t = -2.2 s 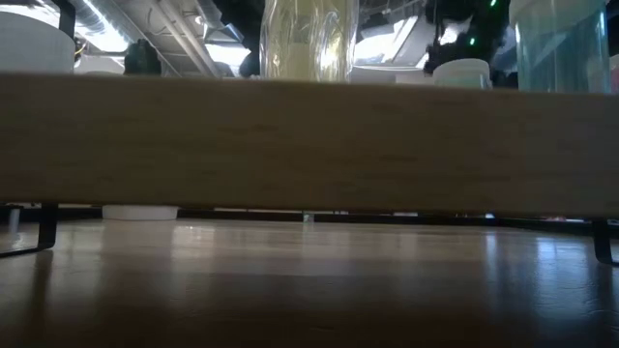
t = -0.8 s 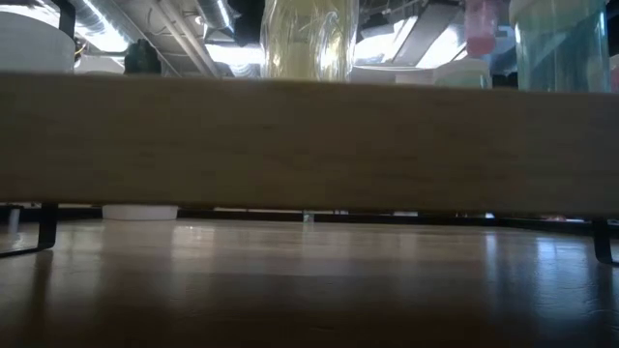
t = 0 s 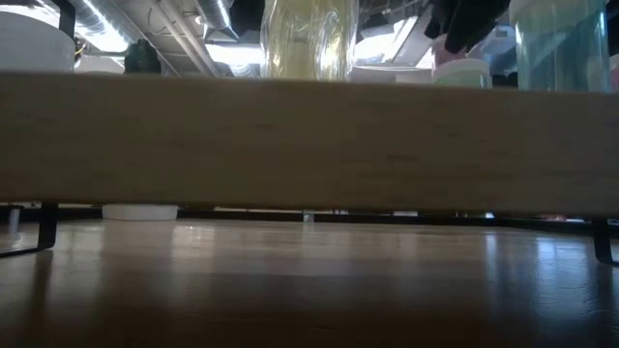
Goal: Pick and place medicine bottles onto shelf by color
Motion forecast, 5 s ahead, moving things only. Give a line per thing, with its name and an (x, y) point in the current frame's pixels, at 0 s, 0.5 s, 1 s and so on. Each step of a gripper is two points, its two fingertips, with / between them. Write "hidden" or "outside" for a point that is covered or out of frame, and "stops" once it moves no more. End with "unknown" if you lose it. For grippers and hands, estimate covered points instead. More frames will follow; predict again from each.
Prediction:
pink medicine bottle: (450, 61) (476, 58) hidden hidden hidden hidden hidden hidden hidden hidden hidden
right gripper: (429, 38)/(454, 54) (445, 29)/(480, 43) (464, 72)/(503, 92) (471, 86)/(510, 103) (476, 96)/(514, 111) (481, 103)/(518, 118) (488, 107)/(525, 121) (491, 108)/(528, 122) (490, 107)/(527, 121) (487, 106)/(524, 120) outside

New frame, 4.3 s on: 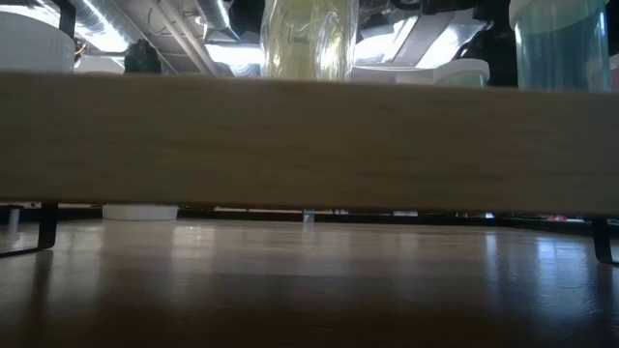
left gripper: outside outside outside outside outside (295, 119)/(320, 114) (293, 151)/(322, 147) (293, 157)/(322, 154) (293, 167)/(322, 164) (293, 171)/(322, 168) (294, 180)/(322, 178)

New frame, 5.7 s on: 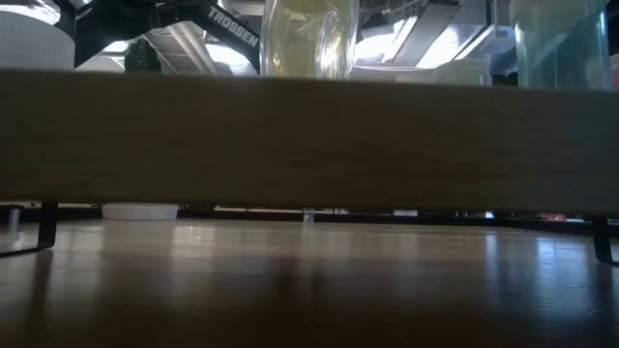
clear medicine bottle with red pills: (309, 209) (309, 209) (309, 209) (309, 209) (309, 209) (309, 208) hidden hidden hidden hidden (359, 35)
left gripper: (295, 193)/(323, 191) (295, 202)/(323, 200) (297, 203)/(320, 201) (303, 203)/(314, 201) (303, 203)/(314, 201) (304, 199)/(315, 197) (302, 140)/(316, 138) outside outside outside outside

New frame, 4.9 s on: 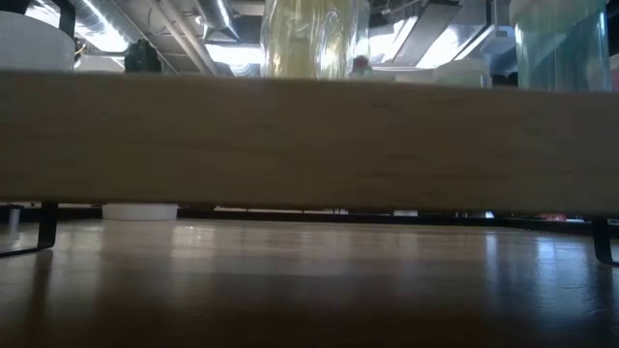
clear medicine bottle with red pills: (354, 37) (379, 27) (391, 59) (403, 91) hidden hidden hidden hidden hidden hidden hidden
left gripper: outside outside outside (384, 80)/(406, 65) (394, 107)/(425, 92) (412, 106)/(441, 82) (430, 87)/(451, 50) outside outside outside outside

